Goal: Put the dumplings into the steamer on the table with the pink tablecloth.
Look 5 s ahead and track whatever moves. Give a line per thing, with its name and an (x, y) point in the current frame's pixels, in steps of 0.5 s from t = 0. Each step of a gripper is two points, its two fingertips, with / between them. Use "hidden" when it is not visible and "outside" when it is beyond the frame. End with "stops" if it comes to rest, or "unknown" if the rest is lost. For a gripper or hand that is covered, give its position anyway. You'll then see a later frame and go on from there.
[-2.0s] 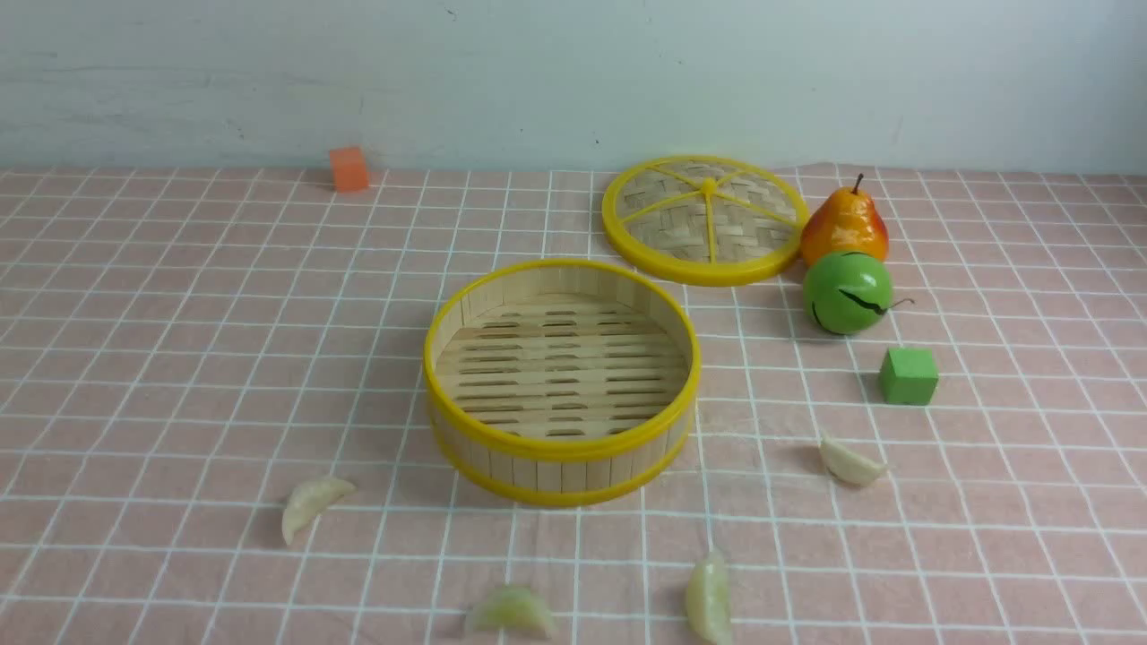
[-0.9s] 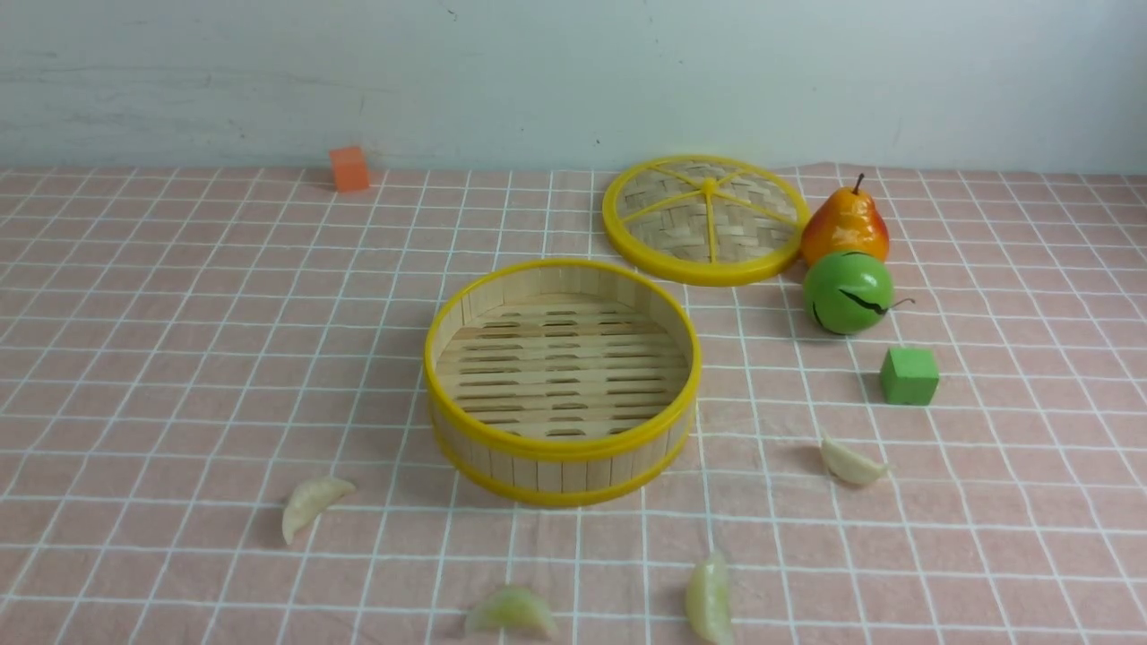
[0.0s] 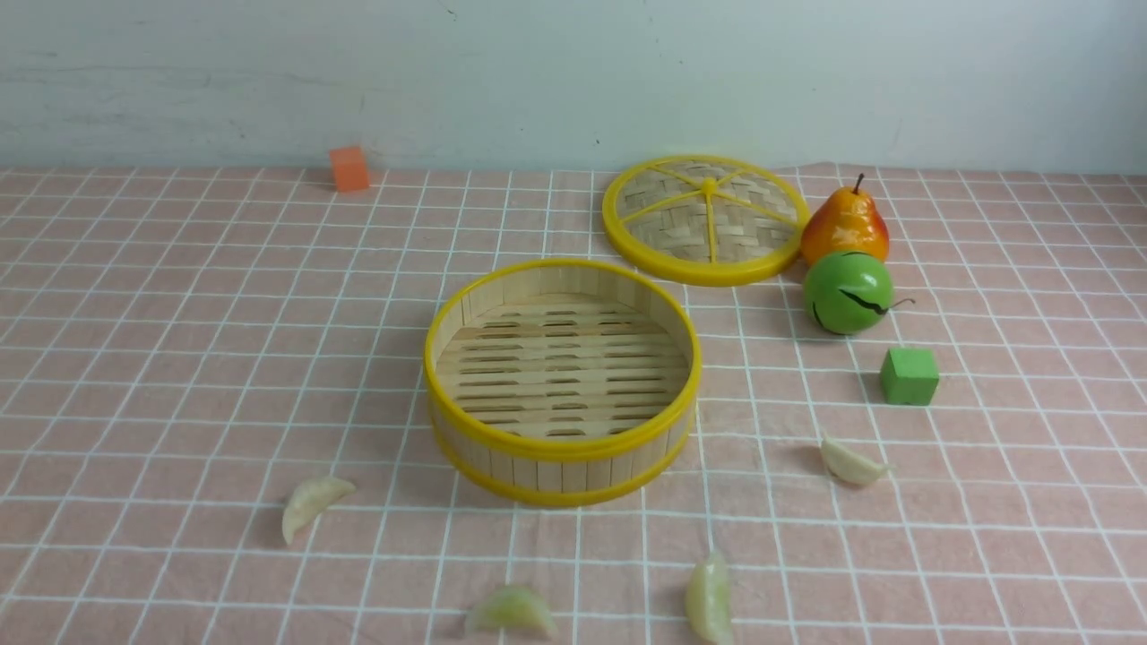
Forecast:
white dumpling: (314, 505) (314, 505) (314, 505) (314, 505) (314, 505) (312, 507) (437, 336) (558, 338) (585, 345) stops
robot's left gripper: outside outside/(93, 643) (103, 629)/(103, 629) (122, 541)/(123, 541) (240, 488)/(316, 508) (295, 499)/(346, 517) (390, 336)/(417, 342) (581, 325)/(606, 328) (552, 302)/(621, 311) (509, 338)/(582, 383) (463, 594)/outside
robot's right gripper: outside outside outside (966, 630)/(967, 629) outside outside outside outside outside outside/(1024, 638) outside

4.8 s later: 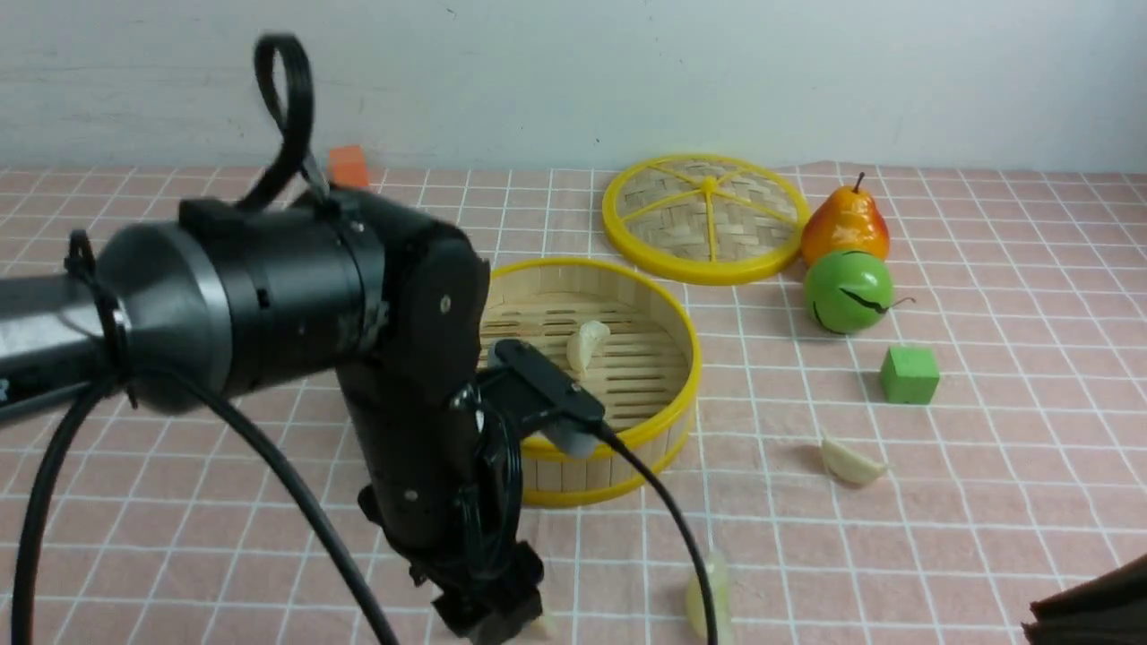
pale green dumpling: (513, 611) hidden (529, 493) (511, 367) (513, 344) (514, 344) (514, 344) (514, 344) (514, 344) (514, 344) hidden
pale green dumpling: (710, 598) (710, 598) (710, 598) (710, 598) (710, 598) (710, 598) (710, 598) (711, 619) (645, 502) (571, 384) (539, 403)
robot's left gripper: (444, 565)/(499, 634) (491, 590)/outside (533, 492)/(558, 512) (501, 330)/(529, 335) (489, 345)/(538, 352) (390, 63)/(439, 65) (182, 217)/(182, 217) (20, 508)/(21, 509) outside stops
robot's right gripper: outside/(1048, 631) outside outside outside/(1012, 642) outside/(991, 637) (905, 569)/(920, 555) (723, 588)/(793, 547) (651, 632)/(711, 600) (672, 530)/(705, 510) (530, 381)/(561, 366) (519, 409)/(575, 380)

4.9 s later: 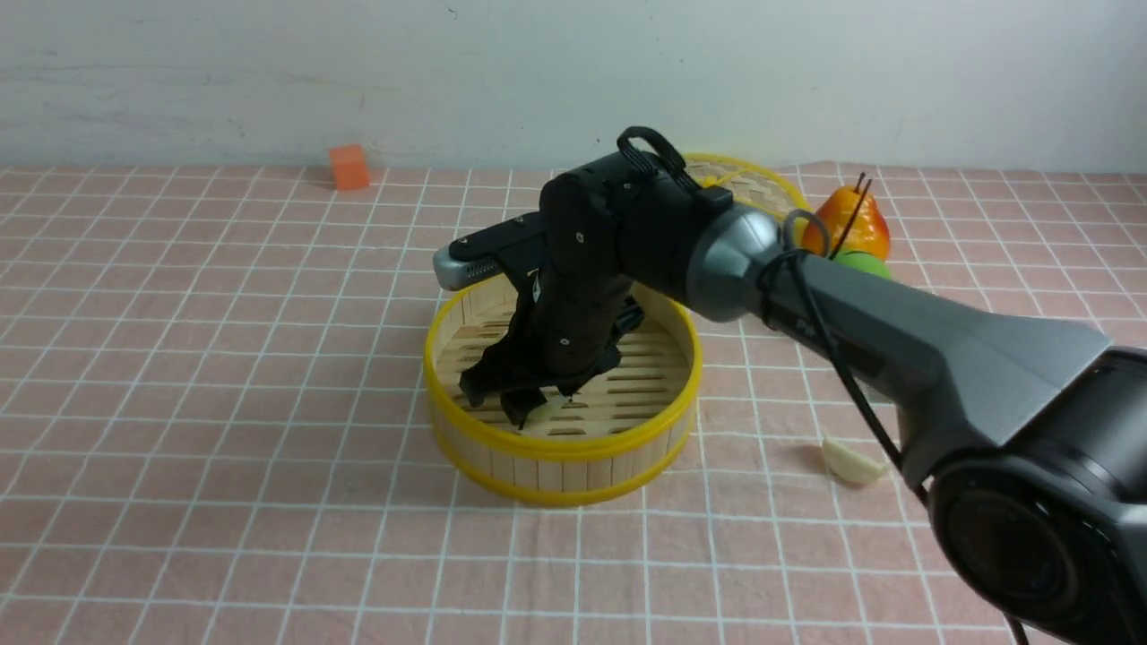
white dumpling: (851, 462) (851, 462) (856, 463) (861, 451) (775, 432) (629, 415) (606, 401) stops
robot's left gripper: outside outside outside outside outside outside (1, 635)/(2, 635) outside outside outside outside
robot's right gripper: (509, 413)/(555, 390) (604, 309)/(673, 263) (855, 456)/(911, 419) (828, 481)/(851, 462) (685, 348)/(710, 328) (591, 425)/(616, 405) (619, 300)/(661, 272) (856, 247)/(856, 247) (1067, 380)/(1069, 379) (1071, 456)/(1071, 456) outside

